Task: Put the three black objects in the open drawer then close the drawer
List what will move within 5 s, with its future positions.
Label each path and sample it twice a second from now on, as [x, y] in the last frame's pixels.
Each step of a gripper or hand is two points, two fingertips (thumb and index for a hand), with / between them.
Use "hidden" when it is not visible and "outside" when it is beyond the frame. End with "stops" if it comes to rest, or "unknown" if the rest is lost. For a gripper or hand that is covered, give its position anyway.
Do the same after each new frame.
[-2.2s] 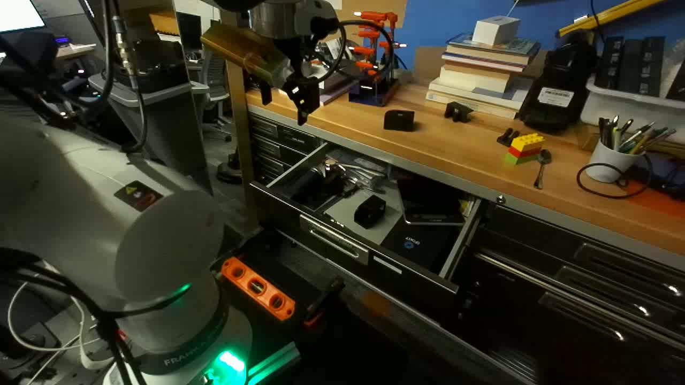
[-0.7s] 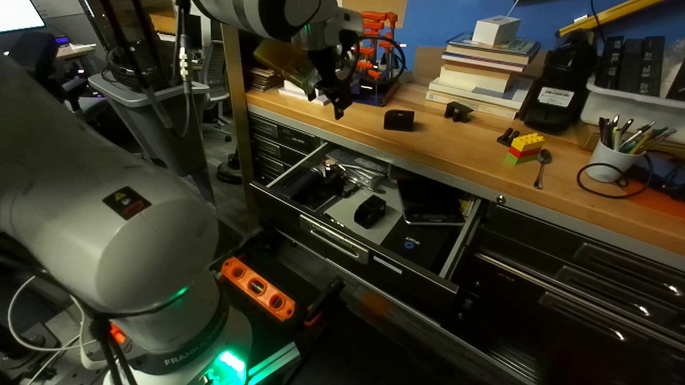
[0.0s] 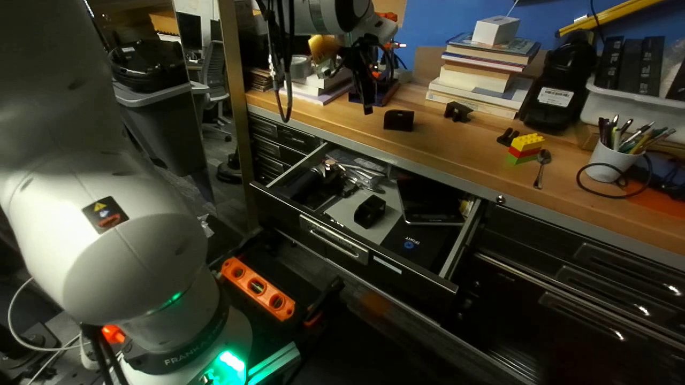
black angular block: [399, 121] [399, 121] [399, 121] [399, 121] [398, 122] [387, 127] [376, 132] [350, 156] [346, 174] [354, 189] [359, 200]
gripper: [369, 113]/[360, 95] [366, 108]/[365, 89] [385, 116]/[388, 98] [396, 127]/[399, 109] [402, 131]/[405, 119] [402, 131]/[404, 122] [381, 141]/[379, 132] [353, 165]/[346, 156] [349, 187]/[340, 178] [359, 194]/[350, 186] [368, 203]/[354, 188]

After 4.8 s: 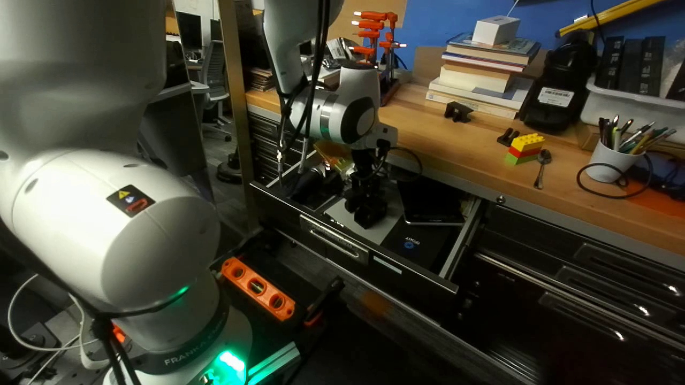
human hand: outside outside outside outside outside outside outside [18, 9]/[35, 13] [24, 5]/[44, 8] [27, 4]/[49, 8] [36, 4]/[57, 13]
gripper: [367, 200]/[355, 189] [371, 194]/[354, 177] [378, 147]/[358, 132] [395, 104]/[372, 92] [414, 97]/[391, 86] [439, 106]/[417, 97] [459, 105]/[437, 97] [467, 102]/[444, 95] [469, 108]/[447, 101] [470, 110]/[448, 103] [477, 110]/[454, 104]

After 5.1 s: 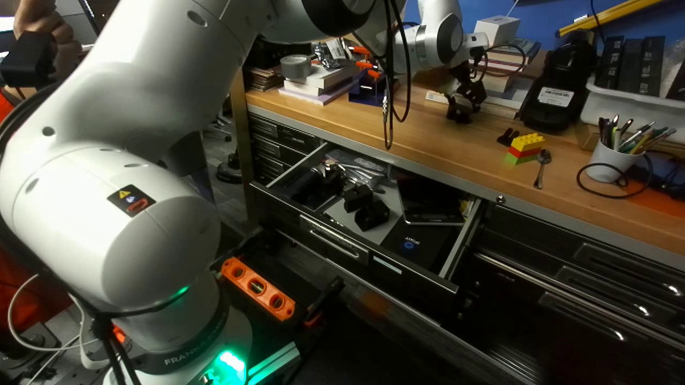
black clamp mount: [459, 113] [459, 113] [459, 113] [459, 113] [457, 113] [437, 116] [406, 123] [374, 135] [347, 165] [325, 190] [330, 202]
human hand: [39, 4]/[60, 15] [55, 7]/[69, 27] [56, 18]/[75, 27] [50, 23]/[73, 37] outside outside outside outside outside outside outside
gripper: [477, 111]/[454, 104] [476, 113]/[453, 107] [473, 114]/[450, 108] [471, 115]/[451, 109] [470, 116]/[450, 110] [450, 117]/[430, 111] [420, 123]/[400, 116] [384, 137]/[363, 128] [343, 169]/[322, 157] [329, 192]/[310, 178] [333, 204]/[316, 189]

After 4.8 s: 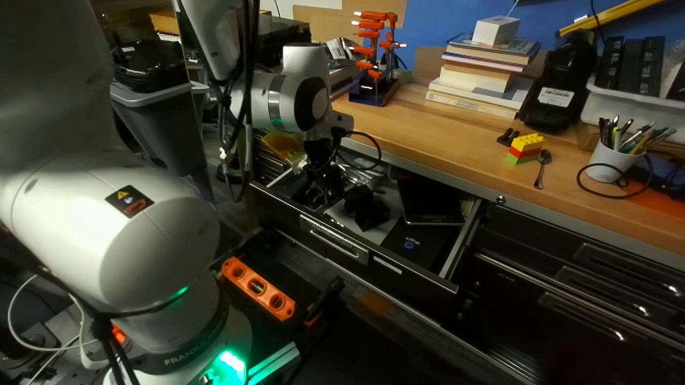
black clamp mount: [325, 196] [335, 210] stops
human hand: outside outside outside outside outside outside outside outside [13, 41]/[11, 56] [15, 39]/[25, 85] [17, 78]/[28, 95]
gripper: [330, 198]/[312, 185] [339, 210]/[323, 196] [346, 208]/[329, 191] [362, 172]/[344, 157] [384, 136]/[363, 123] [420, 112]/[397, 102] [443, 122]/[422, 112] [481, 119]/[461, 109] [508, 118]/[491, 110] [516, 134]/[501, 126] [518, 143]/[504, 133]

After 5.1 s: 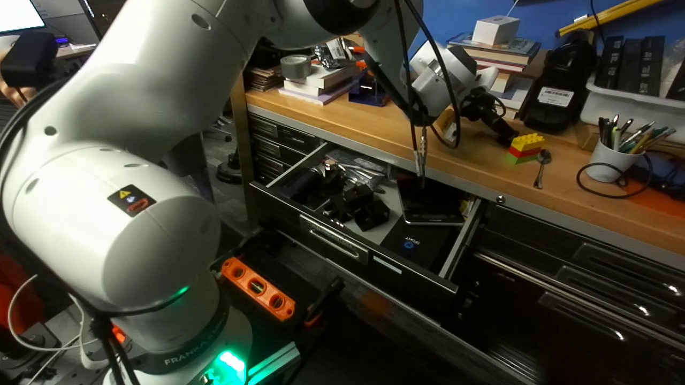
small black clip: [507, 137] [506, 136] [497, 134] [461, 125] [422, 127] [382, 153] [369, 181] [373, 208] [369, 225] [366, 230] [366, 231]
gripper: [518, 143]/[504, 133] [513, 141]/[505, 135] [507, 139]/[499, 133] [468, 126]/[458, 122] [427, 132]/[415, 126] [377, 160]/[364, 151] [368, 189]/[355, 180] [374, 220]/[362, 209] [366, 237]/[355, 225] [365, 237]/[355, 224] [375, 237]/[359, 215]

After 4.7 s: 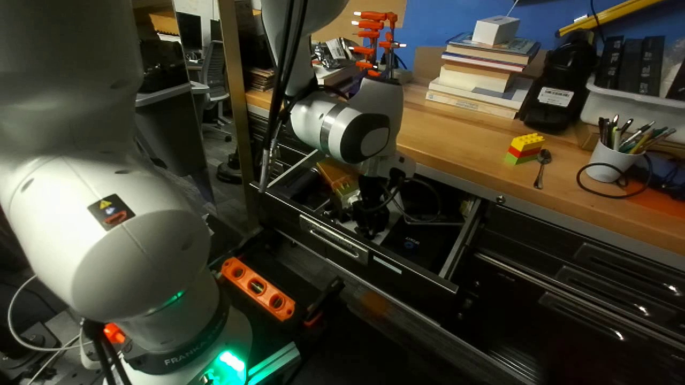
black angular block: [358, 198] [358, 198] [358, 198] [358, 198] [360, 196] [364, 192] [368, 188] [371, 184] hidden hidden hidden
black clamp mount: [336, 211] [336, 211] [336, 211] [336, 211] [338, 208] [343, 204] [347, 200] [351, 196] hidden hidden hidden
small black clip: [366, 231] [366, 231] [366, 231] [366, 231] [368, 228] [372, 223] [376, 218] [380, 214] hidden hidden hidden
black angular block: [372, 215] [372, 215] [372, 215] [372, 215] [374, 213] [378, 208] [382, 204] [392, 193] hidden hidden hidden
black metal drawer: [366, 218] [366, 218] [366, 218] [366, 218] [368, 217] [372, 214] [376, 211] [386, 202] [396, 192] [400, 188] [400, 188]
gripper: [369, 238]/[356, 221] [382, 232]/[367, 211] [380, 224]/[374, 205] [348, 238]/[357, 218] [330, 234]/[346, 214] [329, 234]/[349, 214] [332, 226]/[351, 205] [332, 207]/[347, 186] [337, 189]/[349, 169] [344, 174]/[353, 153] [333, 171]/[338, 152]

